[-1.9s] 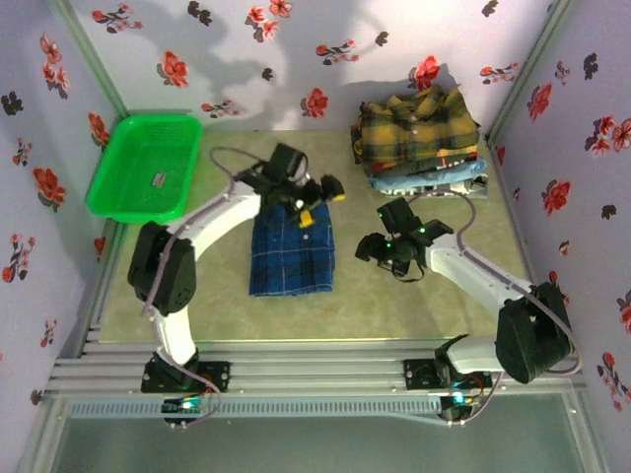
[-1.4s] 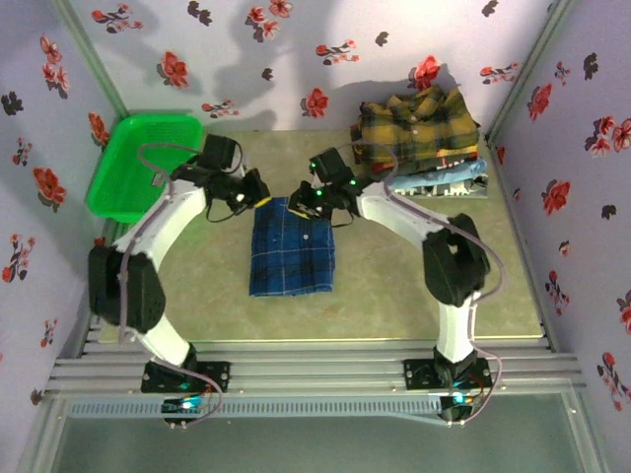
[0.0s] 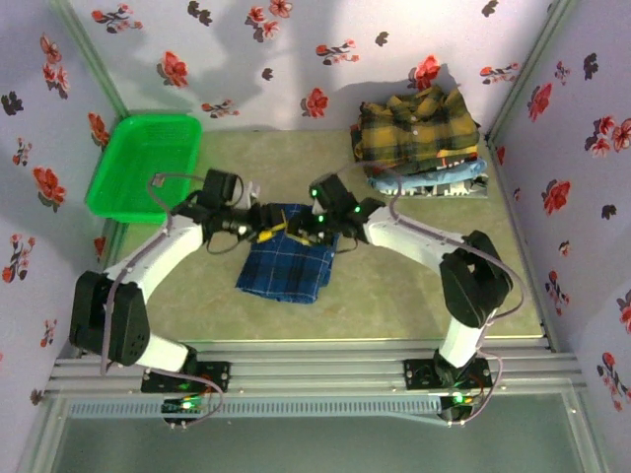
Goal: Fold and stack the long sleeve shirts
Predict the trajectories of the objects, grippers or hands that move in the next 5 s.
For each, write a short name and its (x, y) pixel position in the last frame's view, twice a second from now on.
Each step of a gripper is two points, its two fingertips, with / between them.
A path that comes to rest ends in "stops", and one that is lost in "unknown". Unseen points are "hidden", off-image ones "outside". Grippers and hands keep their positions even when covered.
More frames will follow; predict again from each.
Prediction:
blue plaid shirt: (290, 252) (290, 252) (293, 251) (297, 247) (296, 247) (296, 247) (292, 245) (338, 240) (368, 226) (352, 230) (327, 251)
robot's left gripper: (277, 229)/(286, 222) (274, 282)/(278, 279) (276, 248)/(282, 244) (274, 265)/(281, 260) (246, 224)/(270, 214) (232, 210)/(261, 207) (221, 214)/(253, 213) (189, 213)/(226, 214) (162, 184)/(203, 181) (162, 193)/(202, 187) (164, 207)/(204, 200)
robot's right gripper: (290, 232)/(298, 235) (300, 267)/(306, 271) (289, 209)/(294, 214) (287, 210)/(292, 217) (333, 237)/(359, 248) (318, 266)/(342, 275) (314, 256)/(326, 260) (352, 245)/(353, 245) (411, 212)/(412, 212) (320, 252)/(320, 251) (279, 291)/(296, 280)

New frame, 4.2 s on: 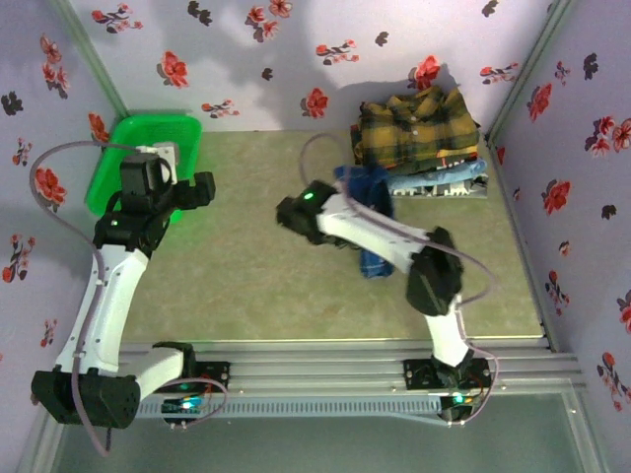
blue plaid shirt: (367, 218) (342, 239) (317, 260) (312, 264) (309, 262) (295, 254) (306, 248) stops
robot's left gripper: (163, 182)/(204, 177) (161, 199)/(202, 194) (167, 213)/(204, 202) (240, 258)/(258, 247) (264, 247)/(268, 244) (291, 210)/(293, 209) (318, 194)/(325, 188) (302, 178)/(315, 170) (300, 196)/(312, 191) (309, 199)/(312, 198) (319, 201)/(319, 201)
robot's right gripper: (368, 223)/(369, 222) (304, 265)/(308, 260) (268, 286)/(289, 280) (326, 235)/(345, 237) (334, 266)/(345, 265) (285, 279)/(296, 281) (286, 238)/(304, 247) (346, 223)/(365, 223) (342, 217)/(349, 217) (332, 202)/(332, 202) (335, 207)/(337, 207)

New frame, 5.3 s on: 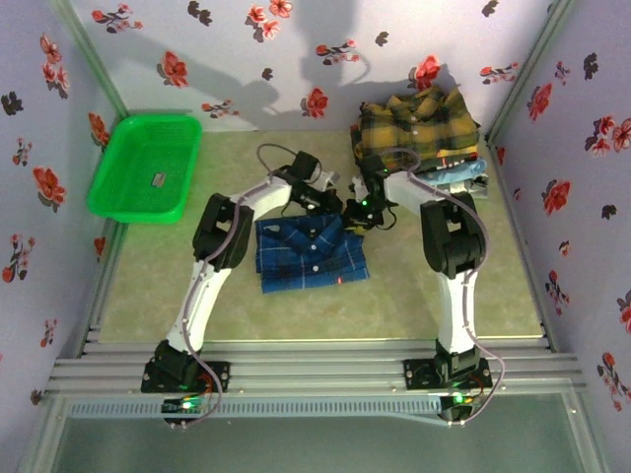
blue plaid shirt: (311, 252) (311, 258) (311, 258) (307, 254) (327, 232) (342, 183) (353, 135) (366, 108) (398, 105) (413, 111) (418, 119)
robot's left gripper: (343, 214)/(343, 214) (351, 218)/(352, 218) (349, 217)/(350, 217) (349, 215)/(350, 215) (305, 153)/(319, 145) (241, 95)/(273, 101) (222, 160)/(257, 167) (225, 181)/(260, 188) (231, 181)/(266, 189) (230, 166)/(266, 176) (230, 154)/(266, 164)
robot's right gripper: (346, 228)/(352, 229) (353, 228)/(378, 233) (339, 249)/(363, 255) (337, 248)/(339, 248) (354, 217)/(355, 217) (360, 155)/(362, 154) (356, 116)/(358, 116) (377, 89)/(379, 89) (407, 87)/(409, 87) (430, 88)/(432, 88) (441, 99)/(443, 98)

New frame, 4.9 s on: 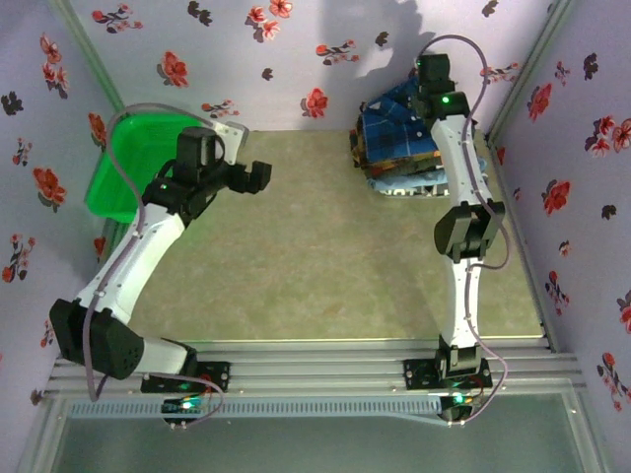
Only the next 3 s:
robot's left gripper: (230, 156)/(265, 166) (234, 153)/(270, 164) (227, 164)/(264, 174) (201, 180)/(240, 184) (172, 229)/(208, 223) (181, 223)/(215, 223) (178, 221)/(212, 221)
robot's right gripper: (436, 98)/(438, 98) (450, 102)/(482, 100) (451, 99)/(488, 103) (448, 118)/(484, 133) (417, 239)/(452, 247) (431, 230)/(466, 239) (436, 207)/(469, 217)

